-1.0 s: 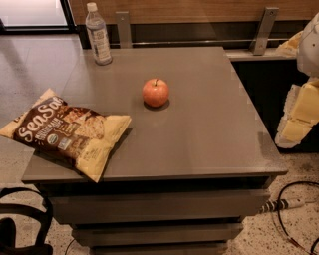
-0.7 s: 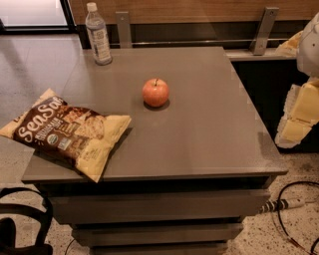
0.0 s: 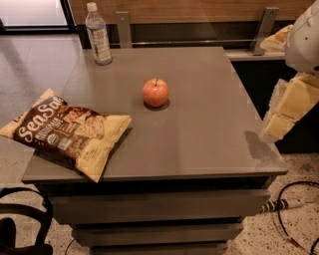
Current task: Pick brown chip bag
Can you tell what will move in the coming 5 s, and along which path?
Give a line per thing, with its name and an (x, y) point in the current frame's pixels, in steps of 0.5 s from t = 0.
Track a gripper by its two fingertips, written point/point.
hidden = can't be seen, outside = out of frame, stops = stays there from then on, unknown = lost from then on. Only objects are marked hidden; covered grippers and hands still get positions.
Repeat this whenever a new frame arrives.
brown chip bag: (67, 134) (67, 134) (67, 134) (67, 134) (67, 134) (67, 134) (67, 134) (66, 134) (66, 134) (61, 132) (58, 131)
robot gripper with yellow fingers: (266, 139)/(262, 46) (216, 144)/(219, 50) (159, 150)/(173, 56) (123, 147)/(146, 63) (104, 145)/(128, 70) (91, 149)/(114, 77) (78, 156)/(102, 86) (64, 165)/(91, 96) (50, 174)/(80, 107) (48, 167)/(74, 117) (51, 160)/(69, 123)

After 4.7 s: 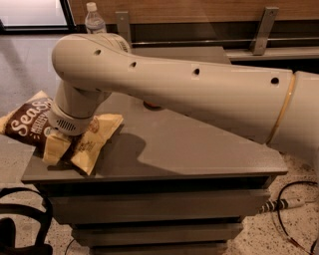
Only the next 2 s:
brown chip bag: (60, 131) (58, 130) (56, 129) (55, 126) (52, 121)
robot gripper with yellow fingers: (50, 163)/(71, 120) (52, 158)/(68, 124) (54, 153)/(65, 128) (56, 146)/(64, 128) (58, 135)/(64, 122)

